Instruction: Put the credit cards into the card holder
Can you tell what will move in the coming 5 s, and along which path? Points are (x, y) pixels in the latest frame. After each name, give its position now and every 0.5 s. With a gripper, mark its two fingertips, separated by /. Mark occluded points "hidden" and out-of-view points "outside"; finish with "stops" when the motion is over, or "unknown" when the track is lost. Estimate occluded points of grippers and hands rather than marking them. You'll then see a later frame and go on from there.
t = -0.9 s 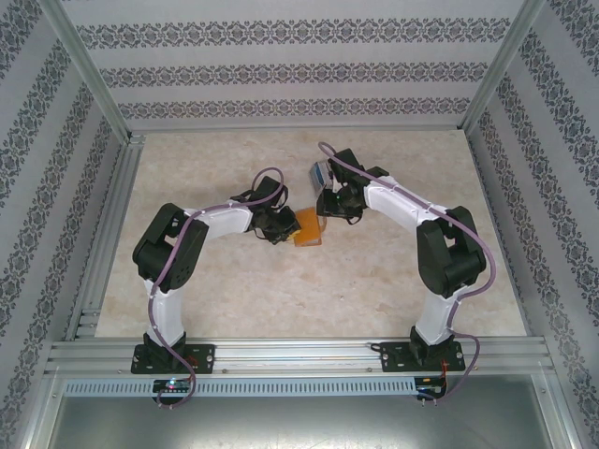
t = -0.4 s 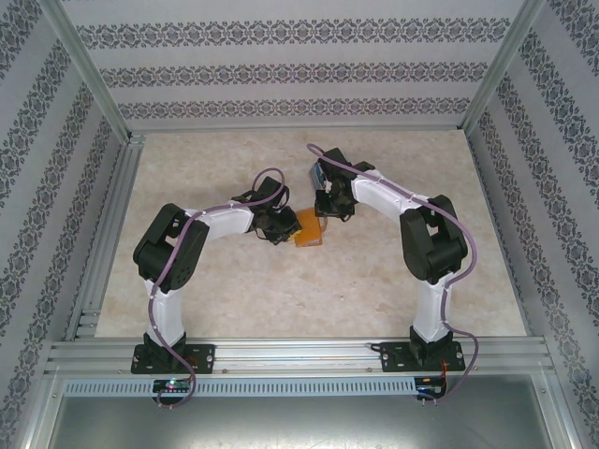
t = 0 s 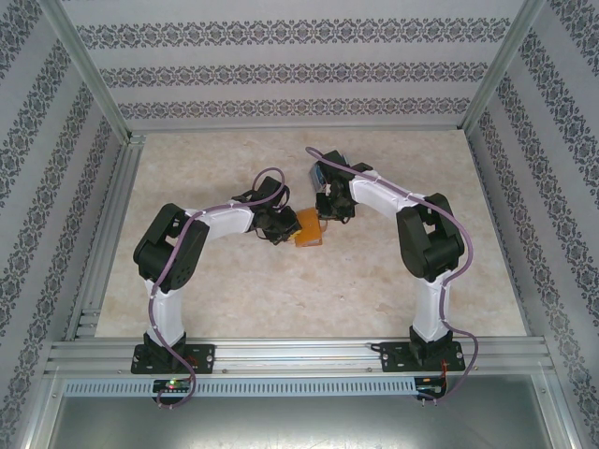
robot's left gripper: (297, 234)/(299, 232) (297, 234)/(299, 232) (297, 234)/(299, 232) (297, 233)/(299, 232) (297, 233)/(299, 232) (297, 233)/(299, 232) (297, 233)/(299, 232) (297, 233)/(299, 232) (297, 233)/(299, 232) (284, 230)/(293, 225) (245, 203)/(264, 196)
robot's right gripper: (325, 218)/(329, 218) (326, 215)/(327, 215) (312, 223)/(313, 223) (311, 224)/(312, 224) (310, 223)/(310, 223) (310, 223)/(310, 223) (310, 223)/(310, 223) (309, 224)/(309, 224) (309, 225)/(309, 225) (311, 230)/(315, 230) (317, 210)/(334, 208)

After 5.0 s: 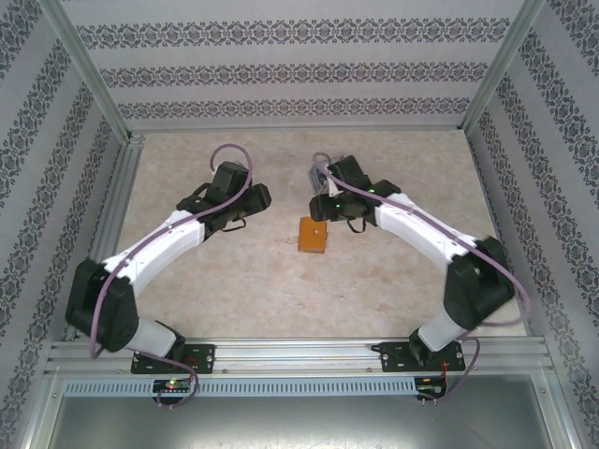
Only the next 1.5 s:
robot's left gripper: (246, 203)/(265, 197) (162, 213)/(196, 198) (153, 225)/(187, 215) (174, 218)/(206, 216)
robot's right gripper: (316, 211)/(333, 208) (390, 194)/(425, 200) (400, 209)/(434, 214) (387, 207)/(419, 208)

